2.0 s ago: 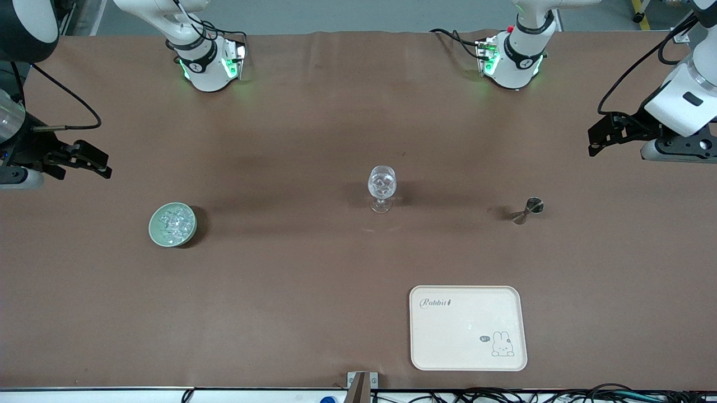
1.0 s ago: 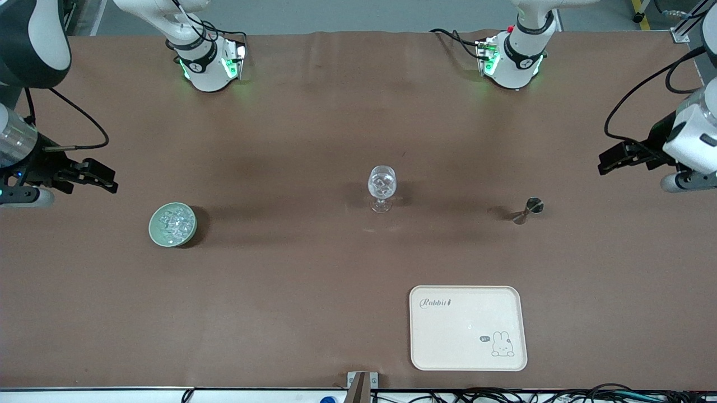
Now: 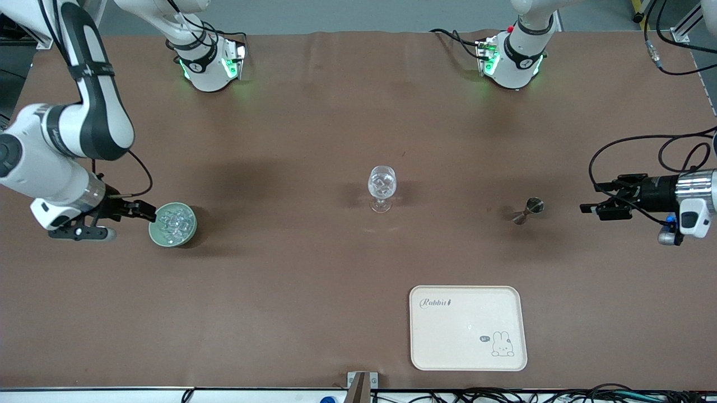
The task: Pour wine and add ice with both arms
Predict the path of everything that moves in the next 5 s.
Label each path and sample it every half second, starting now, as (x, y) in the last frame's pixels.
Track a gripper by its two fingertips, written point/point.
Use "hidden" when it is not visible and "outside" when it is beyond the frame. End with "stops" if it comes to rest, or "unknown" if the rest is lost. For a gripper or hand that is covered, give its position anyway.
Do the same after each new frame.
metal jigger: (529, 210) (529, 210) (529, 210) (529, 210) (529, 210) (528, 210) (528, 210) (527, 210) (527, 210) (525, 211) (514, 213)
clear ice cube: (178, 222) (178, 222) (178, 222) (178, 222) (178, 222) (178, 222) (178, 222) (160, 226) (120, 221) (105, 188) (100, 171)
robot's left gripper: (580, 209)/(593, 189) (559, 220)/(567, 194) (549, 223)/(554, 197) (542, 224)/(546, 199) (535, 225)/(537, 201) (528, 224)/(530, 202) (524, 222)/(526, 203) (522, 221)/(524, 205) (521, 219)/(522, 206) (520, 217)/(520, 210) (508, 219)/(509, 212)
robot's right gripper: (121, 218)/(153, 219) (140, 223)/(169, 223) (149, 224)/(176, 225) (156, 221)/(180, 221) (160, 222)/(180, 222) (164, 222)/(180, 222) (169, 223)/(176, 223) (149, 228)/(157, 228) (105, 226)/(114, 226) (94, 186)/(104, 187) (90, 173)/(99, 173)

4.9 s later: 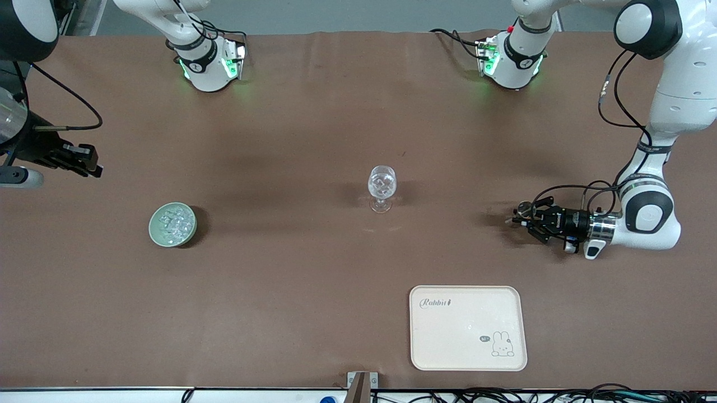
metal jigger: (519, 214) (494, 210) (459, 207) (429, 189) (410, 172) (405, 170) (402, 171) (395, 172) (396, 173) (398, 174) (408, 179)
robot's left gripper: (512, 219)/(513, 212) (486, 216)/(487, 209) (449, 213)/(451, 206) (420, 197)/(422, 189) (406, 178)/(408, 171) (404, 177)/(406, 169) (404, 179)/(406, 172) (398, 179)/(400, 171) (401, 182)/(403, 175) stops

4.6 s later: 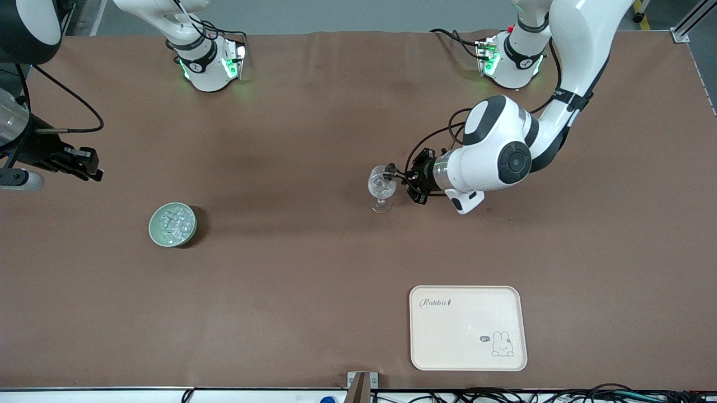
metal jigger: (398, 174) (410, 180) (422, 186) (454, 237) (483, 285) (497, 297) (500, 301) stops
clear ice cube: (101, 176) (101, 176) (102, 176) (140, 188) (221, 202) (329, 198) (381, 187) (386, 186) (391, 184) (386, 185) (383, 185)
robot's left gripper: (404, 182)/(405, 175) (406, 183)/(407, 176) (416, 189)/(418, 181) (456, 244)/(456, 235) (477, 294)/(475, 285) (495, 306)/(492, 299) (496, 307)/(493, 299) (496, 308)/(493, 301) (495, 311)/(491, 304) (495, 313)/(492, 305) (504, 320)/(496, 304)
robot's right gripper: (90, 177)/(100, 177) (90, 177)/(100, 177) (91, 177)/(101, 177) (100, 183)/(110, 184) (210, 201)/(219, 204) (314, 200)/(322, 204) (367, 184)/(375, 187) (379, 173)/(386, 176) (375, 175)/(386, 179) (367, 172)/(392, 182) (355, 182)/(382, 194)

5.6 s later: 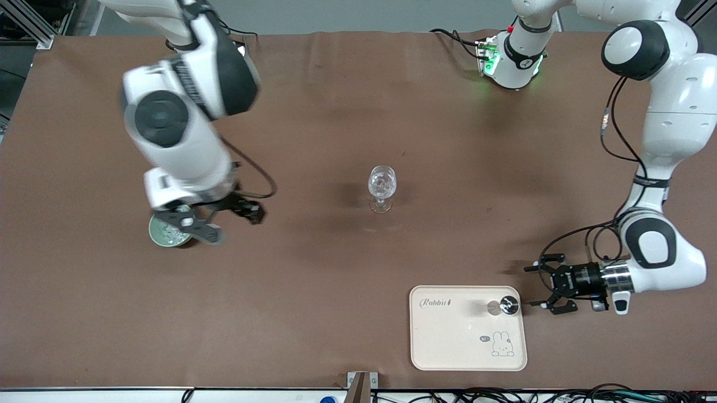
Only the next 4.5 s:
robot's left gripper: (531, 303)/(525, 271) (554, 279)/(557, 249) (550, 272)/(560, 244) (538, 257)/(561, 236) (560, 232)/(594, 219) (584, 187)/(631, 180) (587, 136)/(636, 130) (597, 122)/(644, 118) (599, 120)/(646, 116) unknown
robot's right gripper: (221, 206)/(254, 220) (110, 203)/(146, 212) (57, 184)/(96, 187) (36, 178)/(78, 175) (23, 165)/(67, 161) (23, 147)/(67, 142) (23, 147)/(67, 144) (22, 149)/(66, 145) (16, 156)/(61, 152) unknown

